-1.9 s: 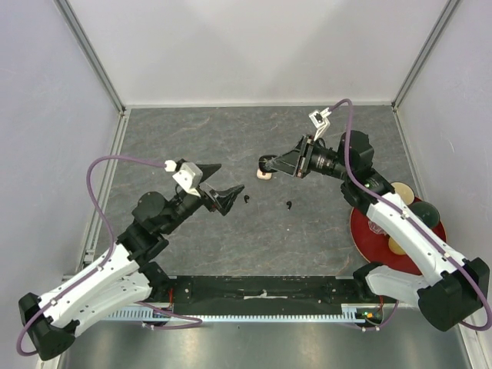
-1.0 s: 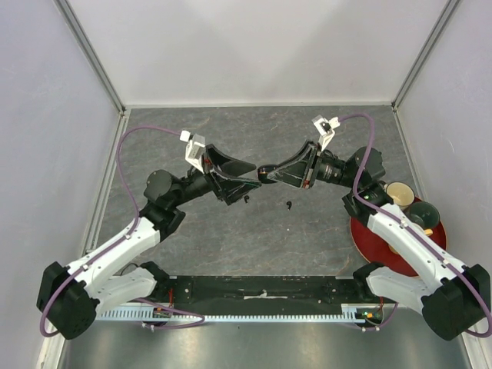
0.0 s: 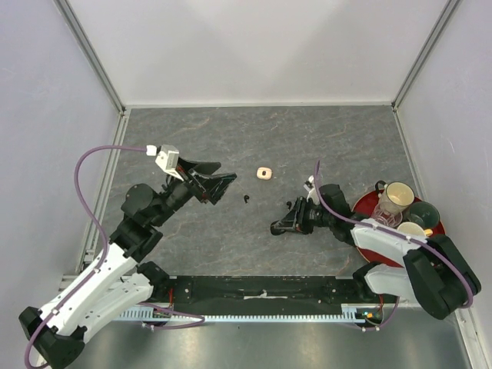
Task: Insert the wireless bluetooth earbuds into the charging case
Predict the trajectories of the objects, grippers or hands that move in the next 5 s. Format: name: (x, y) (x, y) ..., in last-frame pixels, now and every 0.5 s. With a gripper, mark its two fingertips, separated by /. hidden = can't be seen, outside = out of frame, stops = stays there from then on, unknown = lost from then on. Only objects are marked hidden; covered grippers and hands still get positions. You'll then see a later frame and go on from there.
black charging case: (278, 228) (278, 228) (281, 230) (281, 230) (281, 230) (281, 230) (280, 230) (279, 230) (277, 225) (275, 210) (272, 195)
robot's left gripper: (222, 163)/(236, 173) (228, 168)/(243, 176) (231, 170)/(245, 178) (229, 170)/(243, 180) (224, 172)/(239, 183) (223, 175)/(237, 187) (221, 175)/(236, 188) (221, 176)/(236, 189) (221, 176)/(236, 189) (225, 178)/(242, 188) (252, 186)/(262, 193)
robot's right gripper: (276, 226)/(279, 228) (277, 227)/(281, 228) (276, 227)/(292, 230) (275, 222)/(294, 212) (282, 232)/(296, 212) (285, 242)/(290, 221) (281, 239)/(284, 221) (281, 240)/(283, 225) (279, 238)/(281, 226) (272, 209)/(277, 196) (272, 197)/(279, 184)

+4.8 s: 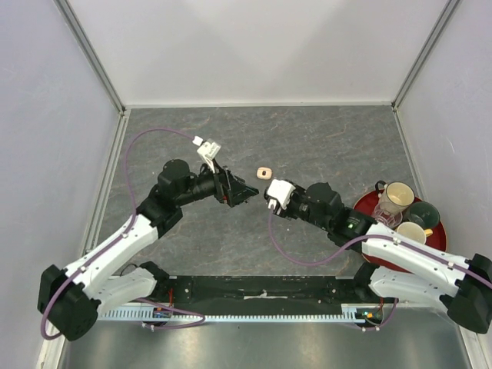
black charging case: (272, 195) (272, 193) (271, 192) (271, 190) (267, 188) (264, 186) (251, 183) (244, 183) stops
robot's left gripper: (245, 182)/(258, 190) (262, 185)/(270, 192) (272, 189)/(277, 195) (273, 190)/(276, 193) (275, 192)/(277, 194) (276, 192)/(277, 194) (254, 184)/(256, 189) (243, 178)/(246, 185) (246, 183)/(248, 190) (246, 184)/(249, 191) (248, 187)/(250, 194)
robot's right gripper: (272, 200)/(278, 187) (271, 197)/(278, 184) (269, 197)/(276, 184) (269, 197)/(275, 184) (268, 197)/(275, 183) (266, 199)/(278, 178) (274, 174)/(299, 157) (240, 192)/(256, 173) (242, 190)/(259, 172) (242, 189)/(260, 172) (242, 184)/(261, 169)

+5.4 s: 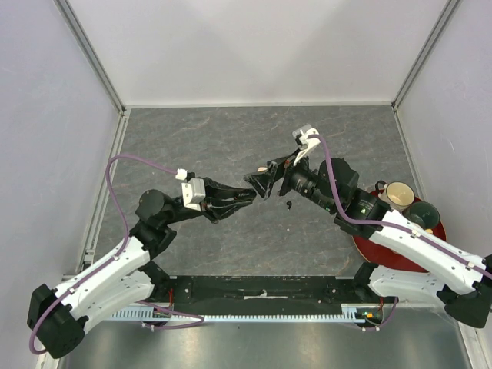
black charging case: (246, 195) (241, 187) (240, 185) (239, 183) (239, 182) (239, 181) (239, 180) (240, 179) (242, 180) (243, 182) (243, 186)
robot's left gripper: (250, 192)/(251, 199) (245, 185)/(247, 191) (245, 181)/(248, 188) (246, 179)/(249, 185) (248, 177)/(251, 187) (248, 174)/(252, 184) (249, 175)/(251, 182) (248, 175)/(251, 182) (249, 177)/(252, 184) (251, 180)/(254, 187) (252, 189)/(253, 196)
robot's right gripper: (246, 175)/(267, 162) (246, 174)/(264, 165) (238, 178)/(249, 180) (239, 181)/(242, 183) (240, 180)/(242, 182) (240, 178)/(241, 182) (240, 178)/(241, 181) (244, 176)/(252, 178) (250, 178)/(265, 168) (249, 181)/(266, 172) (248, 176)/(265, 168)

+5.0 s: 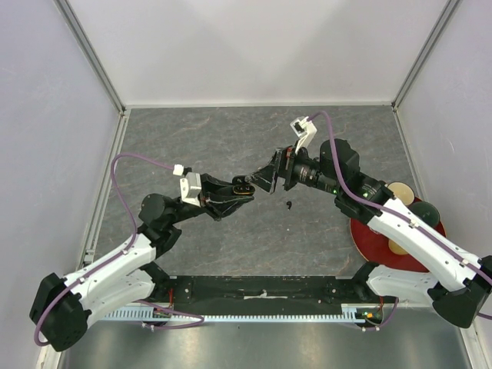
black charging case: (243, 186) (237, 183) (229, 186) (226, 189) (224, 189) (225, 189) (225, 190) (227, 189) (229, 186) (233, 183) (235, 181)
black earbud: (289, 204) (289, 204) (289, 204) (289, 204) (289, 204) (289, 204) (289, 204) (289, 204) hidden (287, 161) (266, 170)
robot's left gripper: (252, 189)/(253, 196) (245, 185)/(247, 192) (238, 188)/(240, 195) (234, 190)/(237, 197) (233, 189)/(236, 196) (234, 190)/(237, 197) (234, 191)/(237, 198) (236, 190)/(238, 197) (236, 189)/(239, 196) (238, 186)/(242, 191) (242, 183)/(246, 189)
robot's right gripper: (248, 176)/(265, 168) (258, 165)/(275, 156) (286, 182)/(304, 185) (288, 192)/(301, 194) (285, 198)/(296, 199) (287, 201)/(296, 202) (287, 202)/(294, 202) (288, 202)/(292, 202) (286, 192)/(290, 193) (287, 160)/(291, 159) (269, 163)/(272, 161)

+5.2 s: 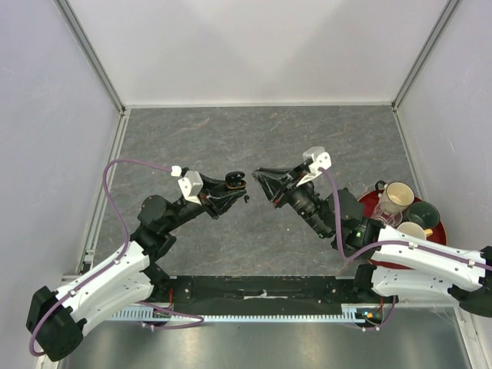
black charging case: (235, 181) (234, 182) (233, 182) (232, 183) (232, 181) (232, 180) (232, 180) (230, 178) (220, 179) (210, 181) (206, 183)
black earbud: (254, 175) (248, 178) (242, 180) (238, 181) hidden hidden hidden hidden hidden hidden hidden
robot's left gripper: (242, 183)/(246, 189) (241, 183)/(244, 189) (241, 185)/(244, 191) (241, 185)/(244, 191) (240, 183)/(243, 189) (240, 182)/(243, 188) (240, 182)/(243, 188) (238, 179)/(241, 186) (234, 178)/(238, 185) (220, 180)/(224, 186) (217, 182)/(221, 189)
robot's right gripper: (255, 171)/(258, 168) (240, 178)/(244, 175) (239, 176)/(243, 173) (239, 176)/(242, 174) (239, 178)/(242, 175) (237, 181)/(241, 178) (231, 185)/(243, 176) (245, 183)/(271, 168) (275, 157)/(304, 159) (267, 173)/(292, 177) (248, 191)/(268, 193)

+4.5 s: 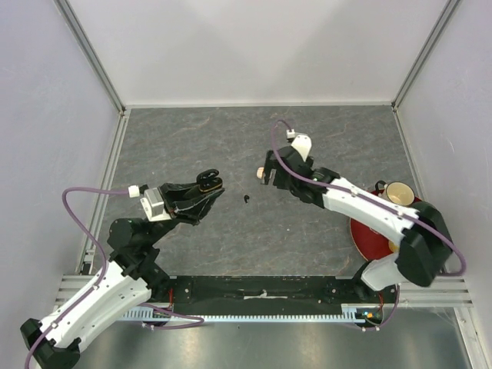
black earbud: (246, 198) (246, 198) (246, 198) (246, 198) (246, 198) (246, 198) (246, 198) (246, 198) (248, 195) (255, 183) (263, 170)
robot's right gripper: (266, 174)/(292, 178) (248, 191)/(268, 193) (242, 194)/(258, 196) (241, 196)/(255, 197) (241, 196)/(252, 196) (242, 195)/(252, 196) (245, 195)/(253, 195) (246, 195)/(252, 195) (247, 195)/(251, 195) (251, 197)/(254, 197) (260, 175)/(262, 176)

